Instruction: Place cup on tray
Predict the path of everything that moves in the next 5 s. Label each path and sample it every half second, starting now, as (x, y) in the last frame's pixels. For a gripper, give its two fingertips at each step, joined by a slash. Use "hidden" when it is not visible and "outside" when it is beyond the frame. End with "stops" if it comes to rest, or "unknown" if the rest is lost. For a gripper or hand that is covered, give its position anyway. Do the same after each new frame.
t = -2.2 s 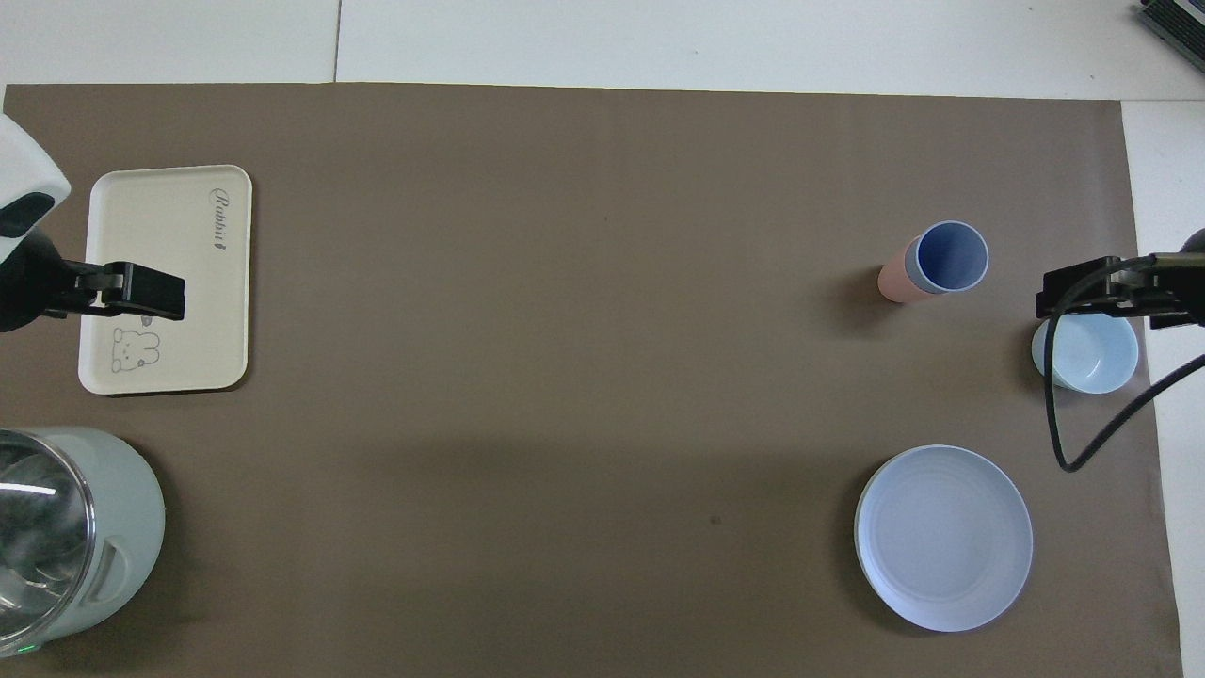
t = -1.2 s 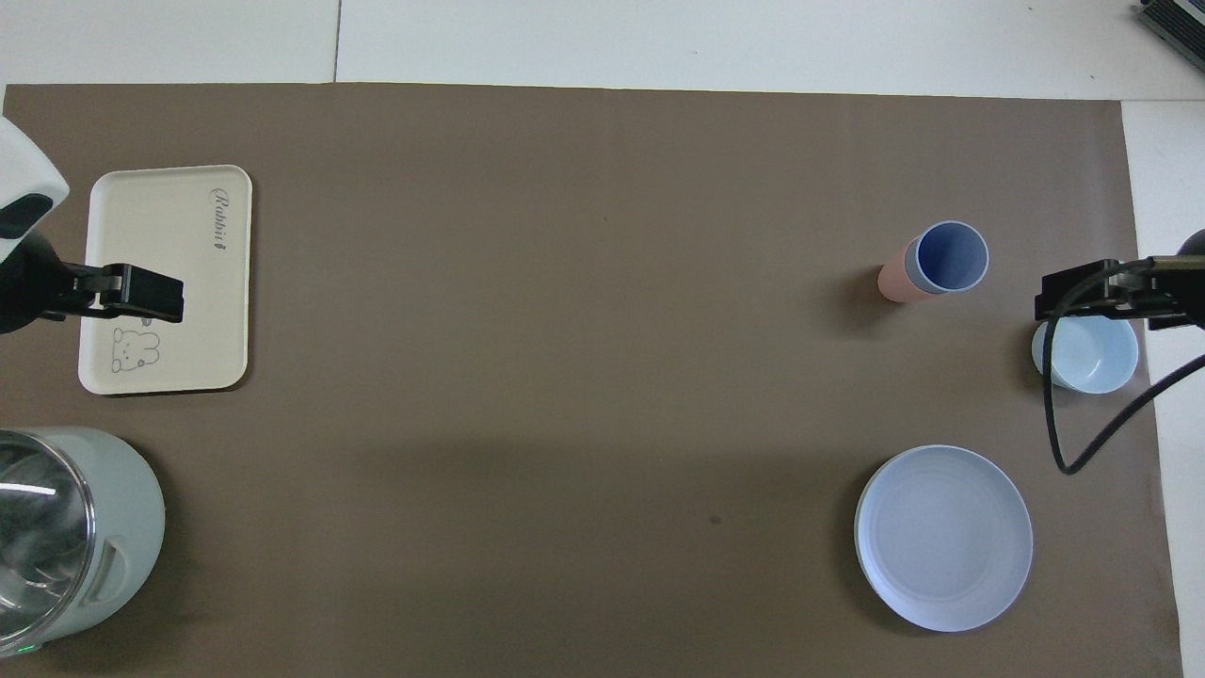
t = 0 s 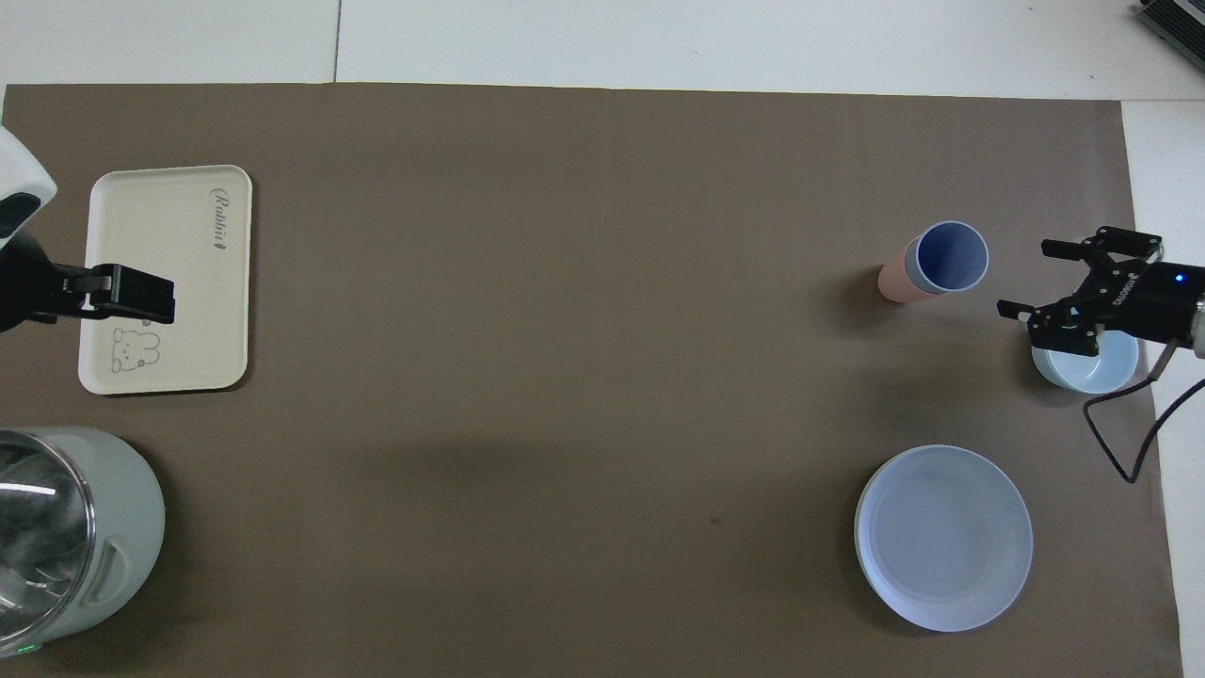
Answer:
blue cup: (940, 262) (940, 262) (940, 262) (940, 262) (937, 255) (938, 235) (933, 218) (873, 226) (707, 270) (678, 287) (676, 289)
pink cup: (923, 269) (923, 269) (923, 269) (923, 269) (920, 264) (924, 250) (925, 236) (877, 243) (737, 287) (711, 302) (709, 304)
robot's left gripper: (162, 310)/(51, 311) (161, 311)/(51, 312) (161, 311)/(51, 312) (161, 311)/(50, 312) (161, 311)/(50, 312) (162, 311)/(51, 312) (210, 333)/(110, 336) (356, 284)/(286, 316) (517, 233)/(472, 279) (608, 270)/(570, 307) (638, 291)/(607, 320)
robot's right gripper: (1042, 248)/(1001, 304) (1011, 259)/(977, 314) (961, 262)/(931, 314) (938, 243)/(904, 293) (919, 240)/(889, 283) (922, 214)/(891, 260) (939, 220)/(898, 267) (831, 233)/(784, 290) (741, 264)/(691, 327) (718, 274)/(671, 340) (717, 274)/(670, 341)

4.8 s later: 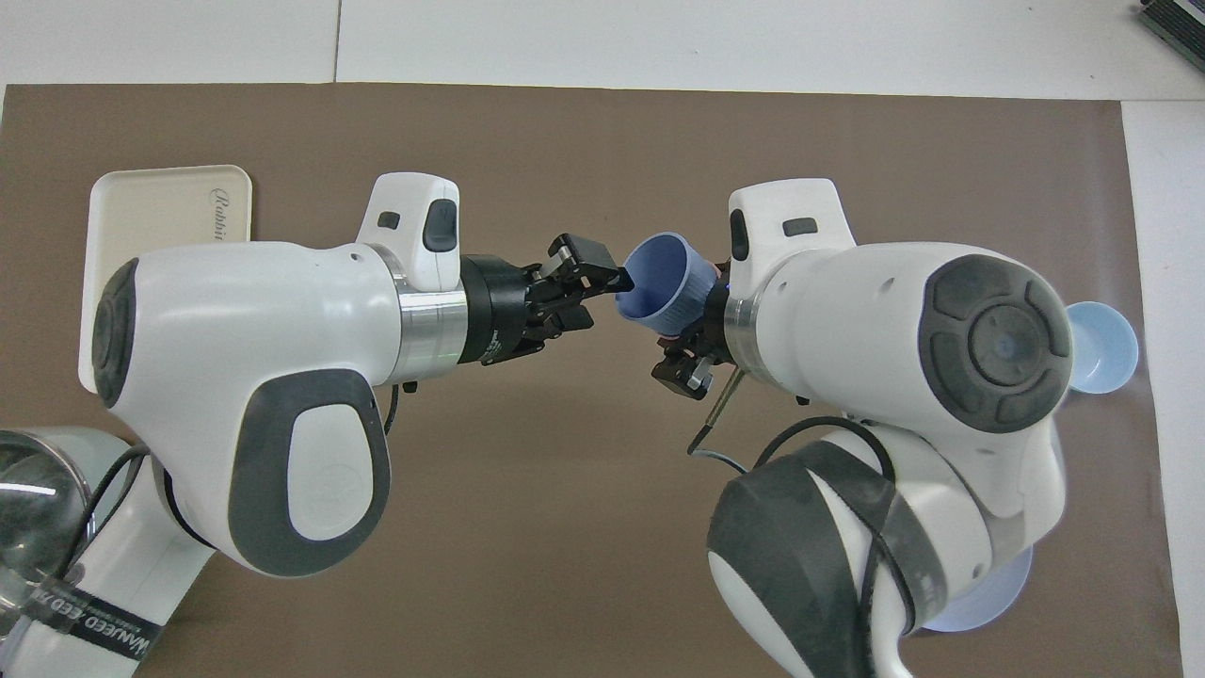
blue cup: (676, 288) (676, 290) (674, 290) (487, 216) (324, 225) (119, 272) (102, 274) (112, 265) stops
pink cup: (710, 303) (708, 305) (708, 305) (730, 295) (818, 253) (916, 213) (931, 221) (932, 241) (925, 247) stops
robot's left gripper: (623, 275)/(586, 311) (632, 303)/(626, 309) (619, 292)/(616, 295) (401, 214)/(397, 217) (202, 215)/(197, 216) (41, 285)/(37, 286) (56, 269)/(52, 270) (66, 267)/(62, 268) (65, 264)/(61, 265) (76, 249)/(25, 268) (66, 224)/(6, 248)
robot's right gripper: (717, 274)/(670, 341) (715, 278)/(669, 344) (717, 275)/(670, 342) (749, 259)/(698, 322) (882, 190)/(834, 244) (905, 185)/(869, 234) (936, 193)/(902, 238) (927, 213)/(899, 258) (926, 216)/(896, 268) (943, 202)/(910, 256) (1017, 219)/(980, 274)

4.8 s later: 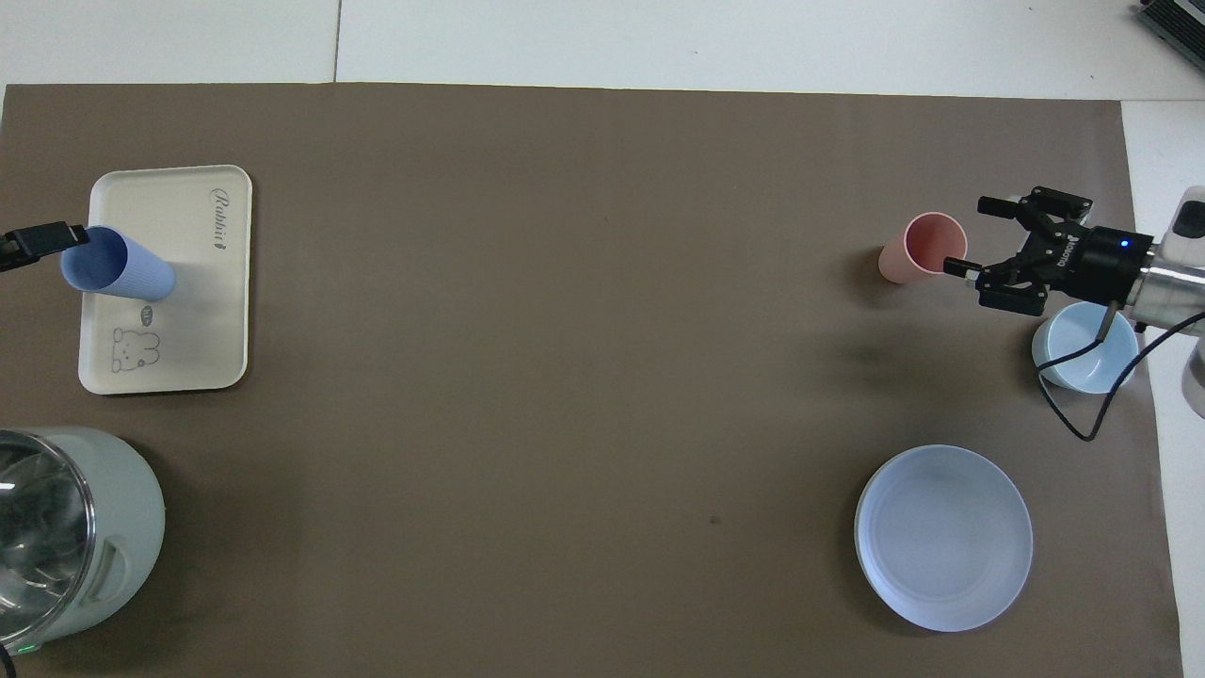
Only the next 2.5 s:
robot's left gripper: (74, 233)/(10, 256) (35, 219)/outside (75, 270)/outside (138, 290)/(32, 286) (151, 262)/(48, 260) (159, 261)/(57, 264)
robot's right gripper: (976, 204)/(943, 260) (1046, 231)/(998, 276) (1024, 262)/(946, 282) (1149, 305)/(1051, 308) outside/(1097, 332) (1186, 323)/(1079, 329)

